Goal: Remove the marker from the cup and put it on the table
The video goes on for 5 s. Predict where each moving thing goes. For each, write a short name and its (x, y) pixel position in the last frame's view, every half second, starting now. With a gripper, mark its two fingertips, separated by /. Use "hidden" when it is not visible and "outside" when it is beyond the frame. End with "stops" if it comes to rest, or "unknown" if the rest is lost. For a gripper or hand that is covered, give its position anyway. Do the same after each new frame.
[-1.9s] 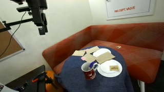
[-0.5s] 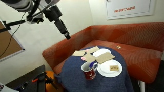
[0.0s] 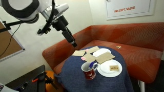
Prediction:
marker with blue cap: (89, 68) (89, 68) (89, 68) (89, 68) (89, 68) (89, 68) (89, 68) (89, 68) (89, 68) (89, 64) (88, 53)
gripper: (76, 46)/(74, 41) (82, 54)/(80, 48) (89, 59)/(86, 53) (91, 61)/(88, 54) (94, 62)/(91, 56) (94, 64)/(91, 58) (93, 65)/(91, 59) (93, 65)/(92, 62) (93, 64)/(92, 62) (94, 58)/(93, 57) (91, 46)/(90, 45)

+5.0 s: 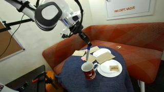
marker with blue cap: (88, 53) (82, 43) (77, 41) (71, 44) (67, 46) (66, 49) (67, 53) (68, 56) (69, 59) (71, 61) (71, 63)
gripper: (91, 46)/(90, 45) (85, 36)/(83, 35) (78, 34)/(77, 34) (72, 37)/(71, 37) (69, 39)/(67, 39) (67, 42)/(66, 43) (68, 47)/(67, 47) (70, 51)/(68, 51) (71, 53)/(70, 54) (72, 56)/(71, 56) (74, 57)/(71, 57)

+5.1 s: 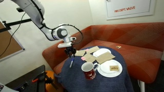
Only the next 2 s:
gripper: (75, 57)/(71, 57) (76, 54)/(69, 55) (74, 48)/(68, 49) (72, 43)/(65, 45) (69, 40)/(63, 42)

